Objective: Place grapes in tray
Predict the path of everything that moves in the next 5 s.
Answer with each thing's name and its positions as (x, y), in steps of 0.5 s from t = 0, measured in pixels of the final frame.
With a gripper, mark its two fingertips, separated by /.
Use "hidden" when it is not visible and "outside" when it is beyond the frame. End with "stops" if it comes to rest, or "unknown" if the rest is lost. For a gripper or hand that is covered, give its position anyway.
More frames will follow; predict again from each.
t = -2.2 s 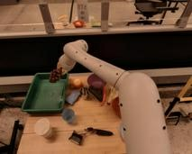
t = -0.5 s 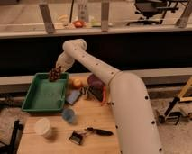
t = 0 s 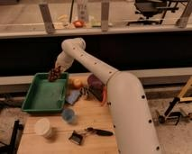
bunch of dark red grapes: (54, 74) (54, 74) (51, 76) (48, 79) (47, 81) (47, 83) (46, 86) (45, 88) (47, 88) (50, 88) (54, 89)
robot's right gripper: (56, 69)/(55, 68) (56, 69)/(54, 68) (52, 71)/(50, 70) (48, 74)/(47, 73) (48, 76)/(46, 75) (48, 78)/(46, 77) (47, 80)/(45, 79) (47, 82)/(44, 81) (52, 85)/(38, 78) (54, 86)/(37, 76) (54, 86)/(36, 76)

